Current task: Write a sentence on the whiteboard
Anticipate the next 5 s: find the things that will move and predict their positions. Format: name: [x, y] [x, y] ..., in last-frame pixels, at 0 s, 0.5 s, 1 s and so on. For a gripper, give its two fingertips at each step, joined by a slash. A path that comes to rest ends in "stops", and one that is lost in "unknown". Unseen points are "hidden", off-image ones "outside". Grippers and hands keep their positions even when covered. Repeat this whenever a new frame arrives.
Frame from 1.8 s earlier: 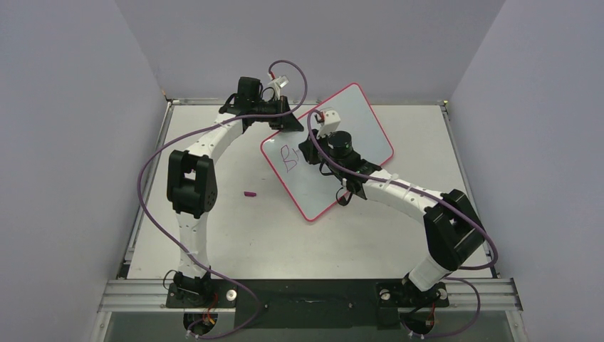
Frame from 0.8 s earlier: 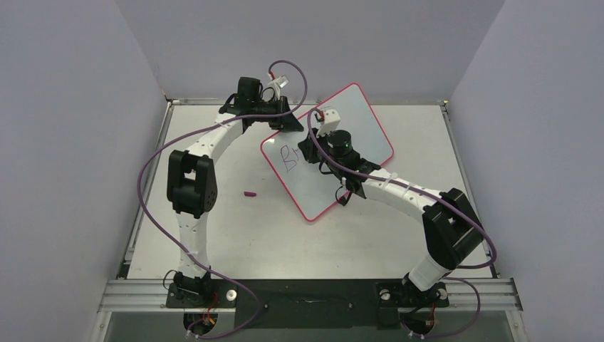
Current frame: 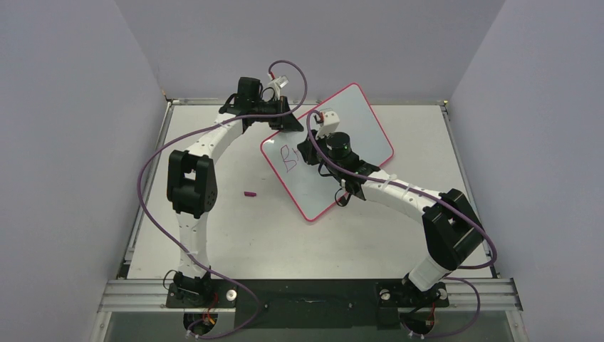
marker pen: [298, 151] [300, 145] [302, 145] [304, 145] [307, 147] [306, 141] [304, 136] [303, 136] [306, 134] [312, 134] [314, 133]
robot's right gripper: [299, 145]/[302, 145] [302, 139]/[304, 139] [304, 138]/[307, 137] [308, 137]/[310, 137] [309, 142]/[312, 141] [313, 149]/[316, 148] [305, 130]/[308, 129] [305, 131]/[307, 131] [307, 131]/[309, 130] [319, 129]/[321, 129] [317, 131]/[319, 131]

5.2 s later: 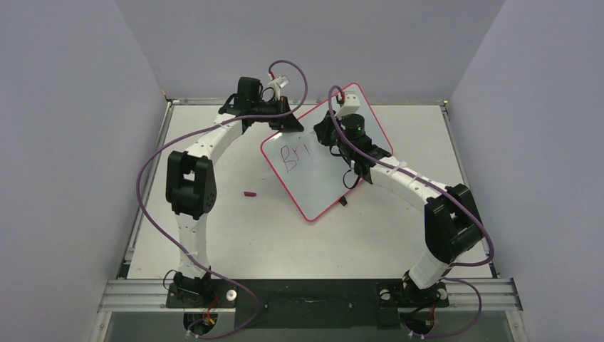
marker pen: [312, 131] [311, 132] [310, 137] [311, 137] [314, 133] [314, 131] [318, 142] [317, 147] [317, 142] [319, 122] [319, 121]
robot's right gripper: [316, 127]/[318, 127] [314, 129]/[316, 128] [310, 133]/[312, 133] [316, 135]/[318, 135] [317, 128]/[320, 128] [317, 128]/[319, 128] [322, 140]/[324, 140] [319, 143]/[321, 143] [321, 137]/[323, 138] [324, 112]/[326, 112] [320, 118]/[322, 119]

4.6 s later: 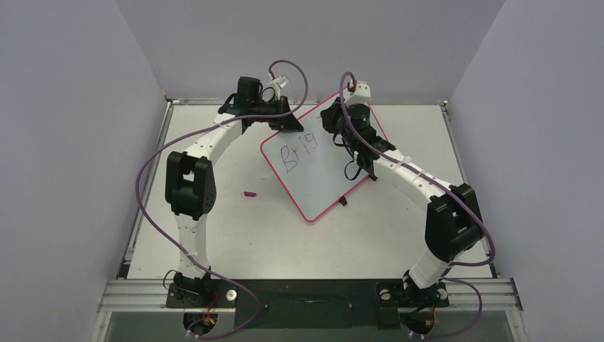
marker pen: [319, 116] [320, 124] [321, 131] [320, 128] [319, 126] [322, 125] [326, 128] [328, 133] [329, 126] stops
robot's right gripper: [322, 113]/[325, 113] [320, 118]/[322, 119] [325, 130]/[327, 130] [326, 132]/[328, 132] [323, 124]/[325, 124] [324, 120]/[326, 121] [328, 123]/[330, 123] [332, 131]/[334, 132] [333, 120]/[335, 120] stops

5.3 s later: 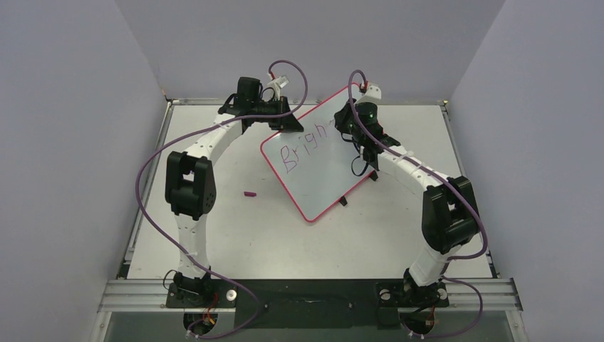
marker pen: [333, 119] [332, 117] [330, 112] [327, 114] [330, 124] [333, 132] [338, 122] [349, 122] [355, 139] [338, 157] [318, 167]
robot's right gripper: [336, 115]/[338, 116] [336, 115]/[338, 115] [333, 108]/[335, 108] [329, 109]/[331, 110] [332, 122]/[335, 122] [336, 129]/[338, 129] [339, 118]/[341, 118] [353, 117]/[356, 118] [360, 136]/[363, 136] [341, 154]/[344, 153] [320, 162]/[322, 162]

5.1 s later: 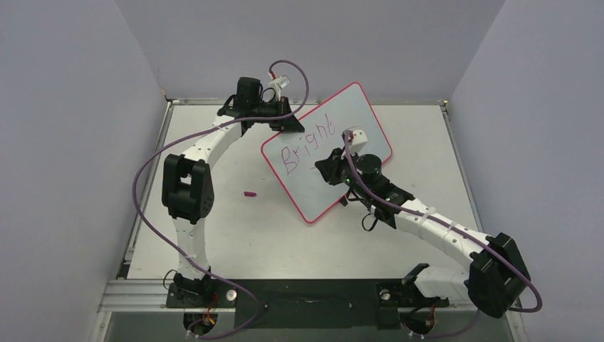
marker pen: [314, 168] [304, 172] [301, 174] [296, 177] [300, 188] [307, 198] [302, 201] [296, 194] [297, 188] [302, 184] [305, 180]
robot's right gripper: [317, 163]/[319, 162] [306, 167]/[308, 167] [304, 167]/[306, 167] [298, 171]/[301, 170] [301, 182]/[303, 181] [311, 195]/[313, 194] [303, 195]/[305, 194] [295, 183]/[297, 182] [297, 182]/[299, 182] [304, 175]/[306, 175] [306, 173]/[309, 173]

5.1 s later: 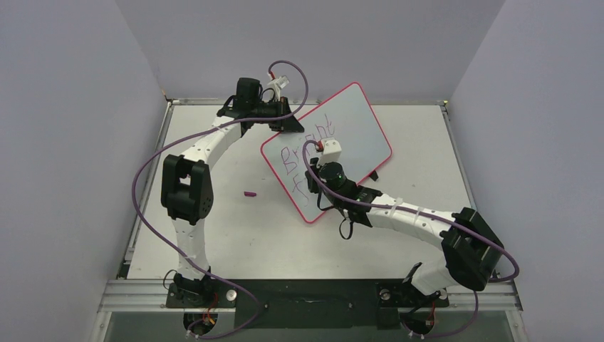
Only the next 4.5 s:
marker pen: [306, 180] [308, 180] [311, 182] [313, 176] [314, 169] [315, 170] [318, 174] [321, 175] [321, 167] [318, 162]
robot's right gripper: [308, 172]/[310, 172] [309, 172]/[311, 172] [312, 177]/[314, 177] [318, 171]/[320, 170] [315, 161]/[317, 161] [315, 163]/[318, 163] [319, 169]/[321, 169] [324, 169]/[327, 169] [324, 160]/[327, 160] [321, 156]/[323, 156]

